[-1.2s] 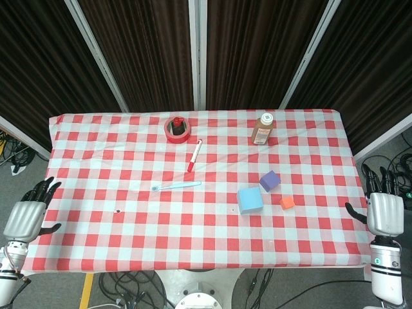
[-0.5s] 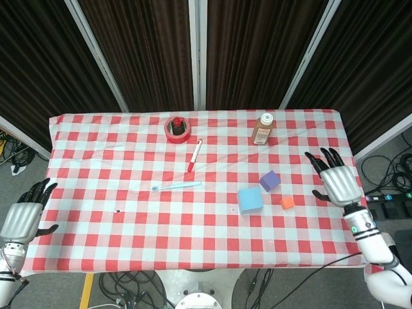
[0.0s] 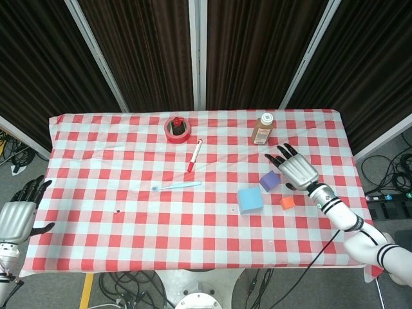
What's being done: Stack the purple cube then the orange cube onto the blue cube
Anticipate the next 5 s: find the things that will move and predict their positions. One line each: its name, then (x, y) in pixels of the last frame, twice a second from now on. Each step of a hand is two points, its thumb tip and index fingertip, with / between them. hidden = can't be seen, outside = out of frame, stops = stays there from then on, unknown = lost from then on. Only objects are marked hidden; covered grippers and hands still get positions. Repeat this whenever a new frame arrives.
purple cube: (270, 181) (270, 181) (269, 180) (267, 181) (268, 184) (263, 190) (257, 194) (254, 196) stops
left hand: (54, 224)/(51, 181) (52, 219)/(48, 176) (46, 218)/(41, 175) (50, 218)/(46, 174) (50, 218)/(45, 174) (45, 219)/(39, 175) (41, 220)/(34, 175) (39, 220)/(32, 175) (38, 220)/(31, 176) (40, 220)/(33, 176) (43, 220)/(38, 176)
right hand: (286, 184)/(265, 155) (278, 187)/(256, 160) (274, 186)/(253, 161) (273, 187)/(252, 158) (273, 192)/(256, 160) (267, 199)/(251, 166) (260, 203)/(245, 170) (257, 205)/(242, 172) (256, 207)/(240, 172) (272, 203)/(256, 163) (289, 204)/(271, 167)

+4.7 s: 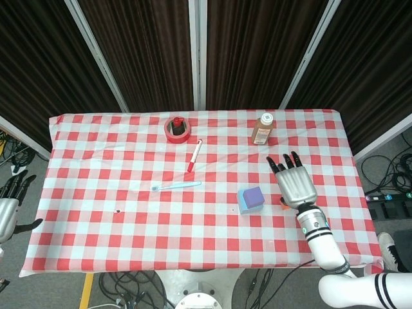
orange cube: (287, 203) (287, 203) (287, 203) (287, 203) (290, 197) (293, 186) (276, 183) (259, 188) (257, 192) stops
right hand: (281, 199)/(268, 158) (293, 207)/(273, 173) (298, 212)/(273, 183) (292, 211)/(268, 183) (292, 204)/(270, 175) (295, 193)/(274, 159) (279, 191)/(256, 156) (261, 195)/(234, 164) (260, 198)/(231, 170) (258, 201)/(229, 173) (264, 198)/(235, 168)

